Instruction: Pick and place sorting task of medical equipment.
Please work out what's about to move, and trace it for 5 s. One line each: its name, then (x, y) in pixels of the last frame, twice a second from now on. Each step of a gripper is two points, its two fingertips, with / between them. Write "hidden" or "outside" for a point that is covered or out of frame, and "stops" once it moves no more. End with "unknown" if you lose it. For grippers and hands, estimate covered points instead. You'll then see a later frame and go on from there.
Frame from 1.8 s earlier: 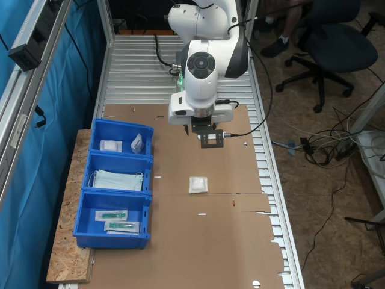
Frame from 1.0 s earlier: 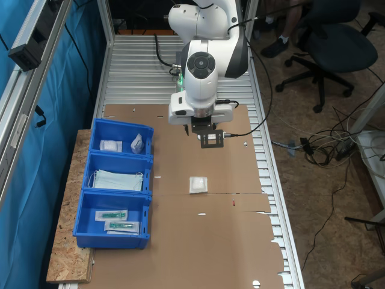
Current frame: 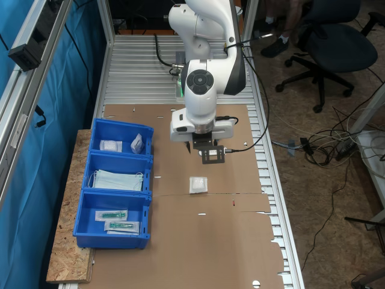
gripper: (190, 150)/(213, 149) (190, 165)/(213, 163) (191, 168)/(213, 167) (192, 172)/(213, 170) (193, 178)/(214, 176) (189, 182)/(210, 181) stops

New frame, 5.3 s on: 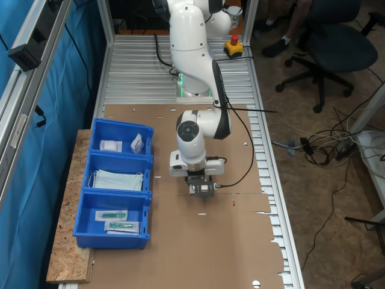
white gauze packet: (199, 185) (199, 187) (199, 188) (197, 186) (185, 171) (167, 154) (150, 138) (136, 126) (136, 130) (131, 132) (125, 133)
gripper: (189, 184)/(209, 183) (192, 184)/(206, 183) (198, 184)/(200, 184) (197, 183)/(199, 183) (185, 169)/(188, 169) (157, 143)/(160, 144) (137, 125)/(140, 126) (138, 122)/(140, 123) (137, 129)/(140, 130) (133, 131)/(135, 132) (125, 131)/(127, 132)

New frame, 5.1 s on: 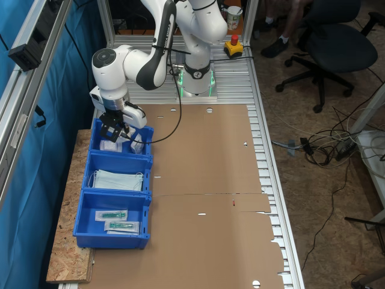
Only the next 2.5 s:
white gauze packet: (124, 134) (122, 134) (123, 138) (127, 150) stops
gripper: (124, 131)/(127, 132) (122, 132)/(124, 134) (121, 132)/(123, 134) (117, 131)/(126, 135) (112, 129)/(129, 137) (118, 130)/(139, 138)

